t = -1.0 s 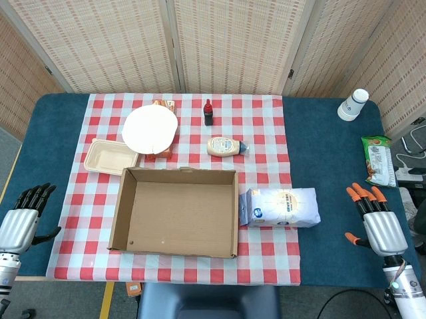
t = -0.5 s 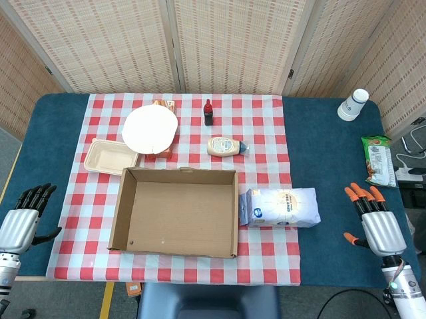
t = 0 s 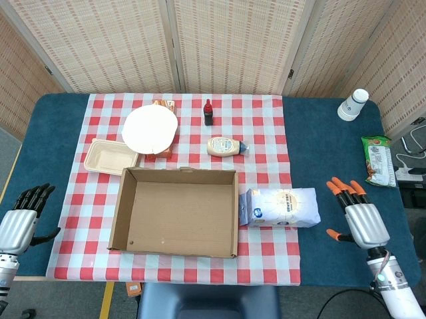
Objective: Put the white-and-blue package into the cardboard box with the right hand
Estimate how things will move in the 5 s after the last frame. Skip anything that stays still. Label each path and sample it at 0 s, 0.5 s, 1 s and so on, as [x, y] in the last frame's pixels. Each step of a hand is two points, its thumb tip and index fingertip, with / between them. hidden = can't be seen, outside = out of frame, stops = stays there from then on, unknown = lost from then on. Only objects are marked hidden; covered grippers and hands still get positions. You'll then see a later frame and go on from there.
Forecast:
white-and-blue package: [280, 207] [280, 207] [280, 207] [280, 208] [282, 208] [283, 202] [238, 203] [183, 214] [176, 220] stops
left robot hand: [59, 229]/[55, 187] [59, 229]/[54, 187] [58, 229]/[53, 187] [57, 229]/[51, 186] [57, 228]/[51, 185] [58, 228]/[52, 186] [59, 230]/[53, 187] [55, 229]/[48, 186] [52, 227]/[44, 184] [54, 228]/[47, 185] [57, 229]/[51, 186]
right robot hand: [328, 231]/[328, 183] [295, 225]/[286, 178] [283, 224]/[272, 180] [279, 225]/[267, 185] [280, 224]/[271, 190] [282, 222]/[269, 184] [238, 225]/[219, 187] [181, 232]/[160, 196] [176, 234]/[153, 189] [224, 210]/[201, 163] [316, 210]/[313, 161]

